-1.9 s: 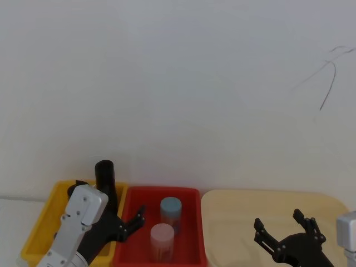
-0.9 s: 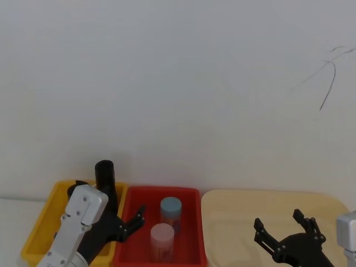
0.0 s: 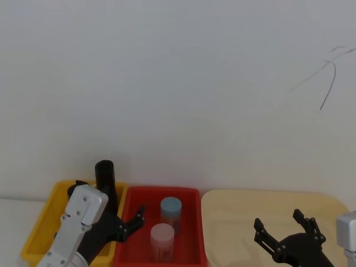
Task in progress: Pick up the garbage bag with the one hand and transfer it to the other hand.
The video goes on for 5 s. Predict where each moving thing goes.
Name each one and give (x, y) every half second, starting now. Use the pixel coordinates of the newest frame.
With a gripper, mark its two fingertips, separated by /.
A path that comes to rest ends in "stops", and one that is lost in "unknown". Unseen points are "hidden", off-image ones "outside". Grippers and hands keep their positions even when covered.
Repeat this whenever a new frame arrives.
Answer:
robot's left gripper: (108, 188)/(143, 208) (108, 188)/(143, 208) (108, 189)/(142, 208) (90, 195)/(123, 215) (67, 197)/(99, 216) (69, 196)/(99, 215) (59, 195)/(90, 212) (59, 193)/(90, 210) (62, 193)/(92, 210) (65, 192)/(94, 208) (66, 191)/(95, 208)

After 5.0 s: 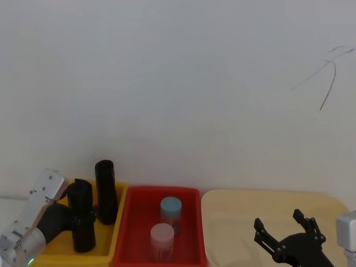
black garbage bag roll: (82, 216) (80, 215) (78, 214) (78, 212) (81, 192) (98, 172) (128, 166) (166, 181) (191, 199) (203, 210) (207, 211)
robot's left gripper: (66, 191)/(95, 208) (72, 193)/(93, 205) (75, 195)/(90, 203) (76, 194)/(90, 202) (78, 173)/(92, 181) (89, 148)/(103, 157) (126, 142)/(138, 154) (168, 157)/(180, 171) (195, 177)/(207, 193) (206, 187)/(218, 204) (209, 191)/(221, 208)
robot's right gripper: (256, 220)/(293, 211) (256, 220)/(293, 211) (256, 220)/(293, 211) (256, 220)/(293, 211) (256, 220)/(293, 211) (255, 221)/(292, 211) (240, 225)/(275, 210) (223, 224)/(255, 204) (226, 220)/(257, 200) (233, 216)/(265, 197) (234, 215)/(266, 196)

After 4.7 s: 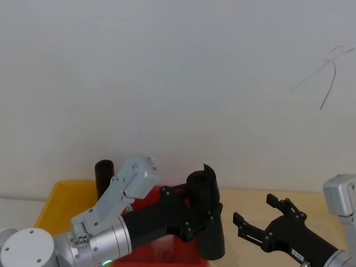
black garbage bag roll: (206, 214) (209, 209) (211, 203) (212, 194) (215, 188) (219, 189) (224, 190) (228, 192) (229, 193) (230, 194) (241, 199)
robot's left gripper: (208, 190)/(220, 206) (210, 191)/(222, 208) (213, 179)/(225, 196) (212, 168)/(224, 184) (216, 166)/(229, 182) (220, 165)/(233, 181) (226, 167)/(239, 182) (230, 171)/(243, 187) (231, 174)/(244, 189) (231, 175)/(245, 190) (226, 170)/(250, 197)
robot's right gripper: (234, 215)/(266, 197) (232, 216)/(264, 197) (233, 225)/(265, 204) (234, 232)/(265, 210) (225, 232)/(256, 210) (222, 228)/(252, 205) (217, 221)/(246, 199) (211, 215)/(240, 194) (211, 209)/(232, 193) (213, 207)/(229, 195) (218, 204)/(235, 193)

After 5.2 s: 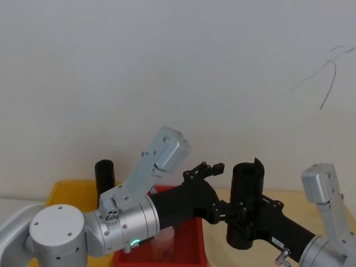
black garbage bag roll: (244, 205) (252, 203) (262, 201) (277, 202) (276, 224) (274, 236) stops
robot's left gripper: (224, 168)/(252, 200) (214, 164)/(242, 195) (185, 152)/(213, 179) (145, 144)/(174, 166) (128, 143)/(158, 163) (123, 143)/(152, 162) (117, 146)/(147, 166) (102, 157)/(132, 175) (95, 162)/(125, 180) (93, 164)/(123, 181) (92, 165)/(122, 182)
robot's right gripper: (221, 203)/(237, 192) (226, 199)/(242, 189) (239, 198)/(255, 187) (257, 195)/(273, 186) (261, 197)/(285, 183) (262, 199)/(290, 182) (262, 198)/(291, 182) (263, 198)/(291, 182) (253, 204)/(280, 187) (234, 216)/(255, 196) (230, 212)/(249, 192)

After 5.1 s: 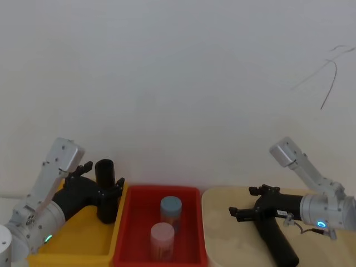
robot's right gripper: (230, 210)/(248, 190) (230, 208)/(247, 186) (226, 212)/(241, 188) (225, 214)/(239, 189) (214, 210)/(227, 185) (191, 210)/(201, 183) (173, 220)/(181, 192) (160, 229)/(168, 200) (155, 235)/(162, 207) (153, 238)/(160, 210) (153, 239)/(159, 211)

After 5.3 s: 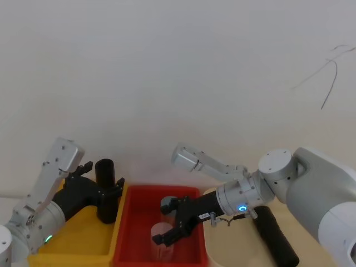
robot's right gripper: (153, 240)/(159, 211) (153, 238)/(160, 210) (159, 226)/(169, 198) (160, 233)/(169, 204) (158, 239)/(167, 209) (158, 240)/(167, 210) (158, 242)/(168, 212) (157, 243)/(167, 214) (155, 247)/(164, 218) (153, 251)/(162, 222) (153, 251)/(161, 224)

